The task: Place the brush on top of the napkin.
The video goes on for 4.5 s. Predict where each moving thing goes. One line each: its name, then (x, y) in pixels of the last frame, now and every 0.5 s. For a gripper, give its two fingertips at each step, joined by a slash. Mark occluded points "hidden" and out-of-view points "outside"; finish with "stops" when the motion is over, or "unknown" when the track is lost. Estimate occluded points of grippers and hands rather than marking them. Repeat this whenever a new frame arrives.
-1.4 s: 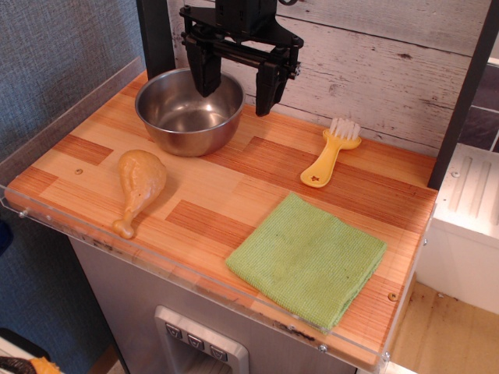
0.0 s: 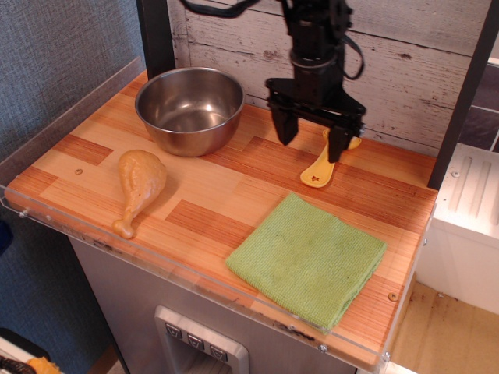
yellow brush with white bristles: (331, 153) (334, 151) (336, 150) (353, 153) (386, 153) (342, 227) (319, 249) (316, 251) stops
black robot gripper: (286, 145)/(333, 163) (314, 152)/(360, 170) (322, 157)/(358, 172) (337, 162)/(362, 173) (370, 160)/(400, 172) (327, 232)/(357, 246) (304, 252)/(332, 268) (289, 245)/(337, 269) (264, 203)/(323, 229) (243, 168)/(301, 189)

